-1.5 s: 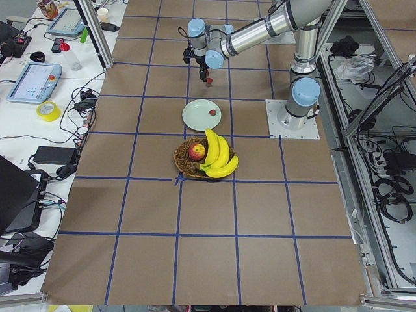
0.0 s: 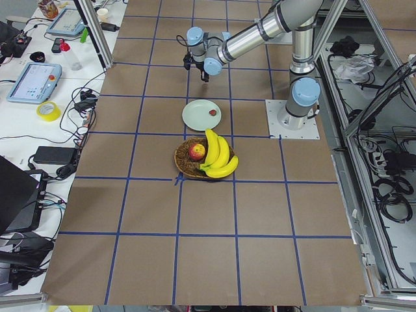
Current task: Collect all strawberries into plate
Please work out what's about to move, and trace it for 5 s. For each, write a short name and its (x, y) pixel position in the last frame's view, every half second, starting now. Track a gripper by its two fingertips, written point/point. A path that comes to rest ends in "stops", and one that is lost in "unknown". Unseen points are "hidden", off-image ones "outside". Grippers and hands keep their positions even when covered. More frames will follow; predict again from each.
red strawberry: (206, 79) (201, 93) (196, 107) (197, 116) (200, 123) stops
red strawberry: hidden hidden hidden hidden hidden hidden (205, 73) (205, 73) (204, 72) (202, 72) (201, 81)
robot's left gripper: (205, 83)/(206, 79) (194, 90)/(194, 86) (196, 112)/(196, 107) (200, 118)/(200, 114) (196, 118)/(196, 105) (191, 92)/(191, 80) (198, 76)/(198, 64) (205, 78)/(205, 66) (206, 78)/(206, 70) (204, 75)/(204, 70) (195, 79)/(195, 75)

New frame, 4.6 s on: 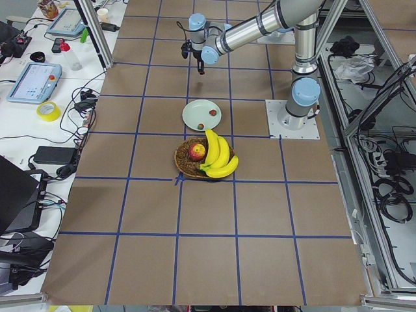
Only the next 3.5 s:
red strawberry: (202, 72) (200, 84) (199, 97) (196, 107) (191, 110) (188, 112) stops
robot's left gripper: (202, 75)/(203, 71) (193, 83)/(193, 79) (196, 104)/(196, 99) (200, 111)/(200, 106) (197, 112)/(197, 102) (187, 95)/(187, 82) (192, 69)/(193, 56) (196, 58)/(199, 46)

